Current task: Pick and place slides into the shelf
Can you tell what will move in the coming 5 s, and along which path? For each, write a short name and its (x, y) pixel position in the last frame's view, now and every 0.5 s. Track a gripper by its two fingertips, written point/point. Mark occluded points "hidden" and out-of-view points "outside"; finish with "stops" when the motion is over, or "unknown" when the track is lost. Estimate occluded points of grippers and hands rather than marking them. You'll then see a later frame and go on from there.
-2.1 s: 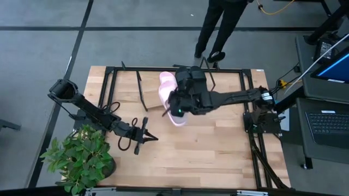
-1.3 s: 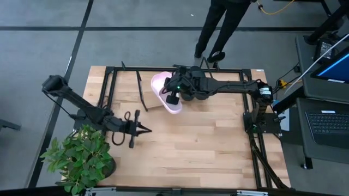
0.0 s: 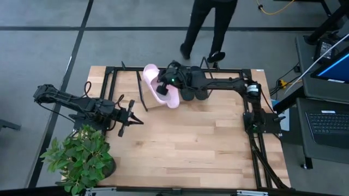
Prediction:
pink slide sandal: (156, 84) (154, 86) (152, 88) stops
robot's right gripper: (159, 74)/(159, 73) (155, 74)/(155, 74) (154, 78)/(154, 78) (153, 79)/(153, 79) (155, 79)/(155, 79) (156, 80)/(156, 79) (155, 81)/(155, 80) (155, 82)/(156, 80) (154, 83)/(157, 79) (152, 84)/(155, 78) (151, 89)/(153, 83)

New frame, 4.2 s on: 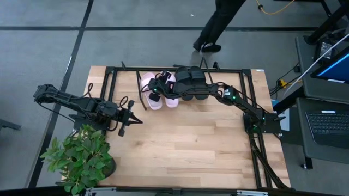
robot's left gripper: (142, 123)/(142, 123) (142, 123)/(142, 123) (142, 123)/(142, 123) (142, 123)/(142, 123) (142, 122)/(142, 122) (143, 122)/(143, 122) (135, 115)/(135, 115) (131, 109)/(131, 109) (134, 110)/(134, 110) (136, 113)/(136, 113) (137, 115)/(137, 115)
robot's right gripper: (154, 84)/(157, 79) (151, 87)/(154, 81) (150, 93)/(153, 86) (152, 98)/(153, 91) (152, 96)/(152, 92) (152, 95)/(152, 93) (152, 106)/(152, 103) (177, 107)/(177, 104) (199, 116)/(199, 114) (204, 121)/(203, 119) (211, 122)/(210, 119)

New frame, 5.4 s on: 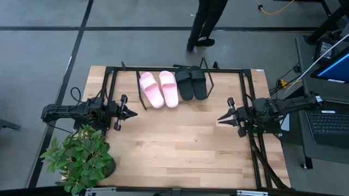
robot's right gripper: (218, 123)/(217, 120) (223, 121)/(223, 118) (221, 122)/(221, 120) (222, 121)/(221, 119) (220, 119)/(219, 117) (218, 111)/(218, 109) stops

